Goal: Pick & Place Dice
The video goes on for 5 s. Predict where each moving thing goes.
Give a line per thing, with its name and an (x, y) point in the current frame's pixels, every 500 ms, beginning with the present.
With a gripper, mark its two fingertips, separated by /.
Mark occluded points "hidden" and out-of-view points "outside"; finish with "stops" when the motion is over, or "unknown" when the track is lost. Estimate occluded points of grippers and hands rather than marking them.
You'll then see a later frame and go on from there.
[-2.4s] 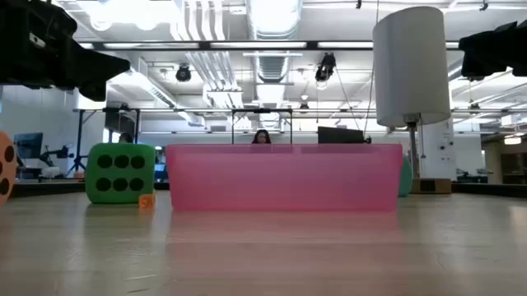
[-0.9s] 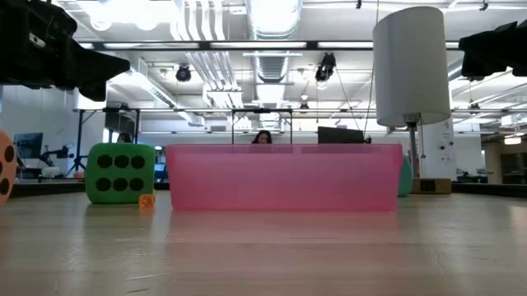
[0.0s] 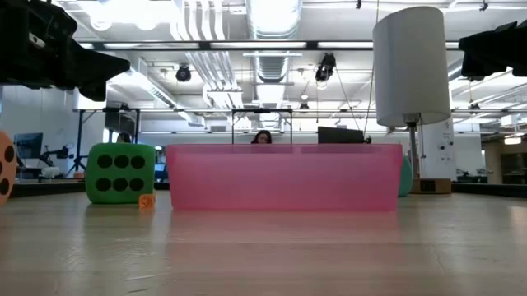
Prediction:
robot's left gripper: (128, 65)/(128, 65) (129, 65)/(128, 65) (129, 65)/(128, 65) (128, 65)/(128, 65) (121, 24)/(121, 23) (128, 14)/(127, 13) (148, 24)/(148, 23) (156, 32)/(155, 32) (156, 31)/(156, 31) (161, 39)/(161, 38) (165, 46)/(165, 45)
robot's right gripper: (462, 45)/(462, 45) (462, 45)/(462, 45) (463, 10)/(463, 10) outside outside outside outside (454, 4)/(454, 4) (452, 5)/(450, 6) (437, 14)/(429, 22) (422, 44)/(417, 52)

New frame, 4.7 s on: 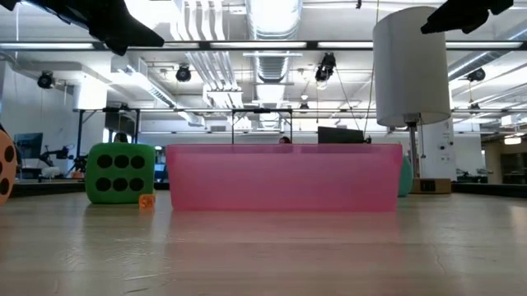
robot's left gripper: (164, 43)/(164, 43) (165, 46)/(165, 46) (159, 58)/(159, 58) (166, 58)/(166, 58) (168, 63)/(168, 63) stops
robot's right gripper: (430, 23)/(423, 31) (417, 56)/(413, 64) (414, 65)/(409, 71) (409, 72)/(405, 77) (401, 76)/(399, 81) (401, 77)/(398, 82) (391, 71)/(389, 77) (375, 83)/(373, 87) (374, 104)/(370, 105) (374, 111)/(366, 117) (379, 136)/(369, 138)

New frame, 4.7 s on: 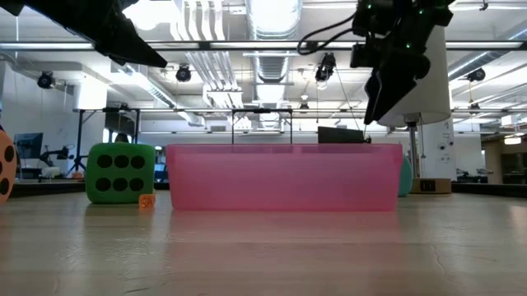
teal foam die: (385, 173) (385, 173) (385, 173) (385, 173) (386, 173) (388, 173) (389, 173) (389, 162) (370, 128) (343, 105) (329, 123)
robot's right gripper: (375, 121)/(367, 125) (380, 143)/(371, 144) (385, 149)/(373, 151) (384, 158)/(371, 158) (387, 161)/(375, 164) (392, 168)/(378, 171) (393, 172)/(379, 174) (392, 164)/(380, 168) (369, 114)/(357, 121) (340, 88)/(331, 101) (325, 113)/(318, 124)

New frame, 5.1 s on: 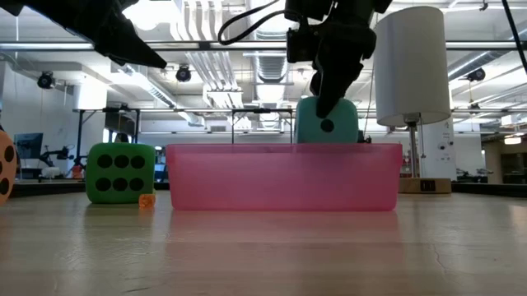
teal foam die: (327, 127) (327, 146) (327, 151) (327, 154) (327, 154) (326, 154) (325, 154) (321, 151) (315, 147) (313, 144) (311, 142)
robot's left gripper: (166, 65)/(166, 65) (166, 65)/(166, 65) (166, 66)/(166, 65) (166, 65)/(166, 65) (166, 65)/(166, 65) (166, 65)/(166, 65) (166, 65)/(166, 65) (167, 65)/(167, 64) (195, 69)/(195, 69) (233, 83)/(233, 83) (269, 84)/(270, 84)
robot's right gripper: (322, 115)/(317, 126) (321, 134)/(317, 142) (322, 142)/(317, 148) (323, 142)/(316, 148) (323, 142)/(316, 147) (322, 142)/(315, 147) (321, 142)/(314, 147) (319, 141)/(313, 147) (309, 135)/(304, 142) (309, 134)/(304, 141) (306, 132)/(302, 139)

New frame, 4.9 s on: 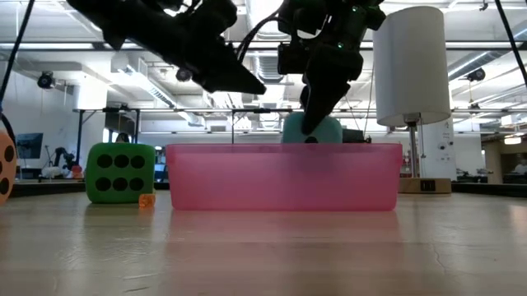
teal foam die: (312, 142) (307, 141) (304, 141) (304, 143) (309, 154) (312, 154) (314, 154) (312, 153) (315, 157) (335, 135) (327, 160)
robot's left gripper: (266, 88)/(266, 88) (279, 85)/(279, 85) (292, 88)/(293, 88) (307, 105)/(307, 105) (305, 126)/(305, 126) (308, 126)/(309, 126) (310, 118)/(311, 118) (308, 121)/(308, 121) (305, 130)/(305, 130) (301, 149)/(301, 149) (293, 142)/(293, 142)

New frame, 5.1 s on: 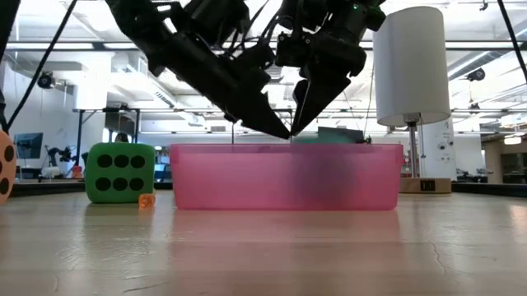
teal foam die: (324, 168) (306, 171) (306, 171) (306, 172) stops
robot's left gripper: (290, 136)/(290, 136) (272, 123)/(272, 123) (240, 87)/(240, 87) (236, 84)/(236, 84) (236, 84)/(236, 84) (234, 86)/(234, 86) (239, 79)/(239, 79) (247, 60)/(247, 60) (241, 60)/(241, 60) (234, 66)/(234, 66) (204, 78)/(204, 78)
robot's right gripper: (303, 124)/(294, 133) (308, 123)/(296, 133) (304, 136)/(293, 140) (304, 151)/(296, 148) (307, 154)/(300, 146) (306, 134)/(300, 129) (312, 134)/(306, 129) (311, 142)/(305, 136) (321, 140)/(315, 135) (330, 104)/(324, 105) (353, 79)/(347, 86)

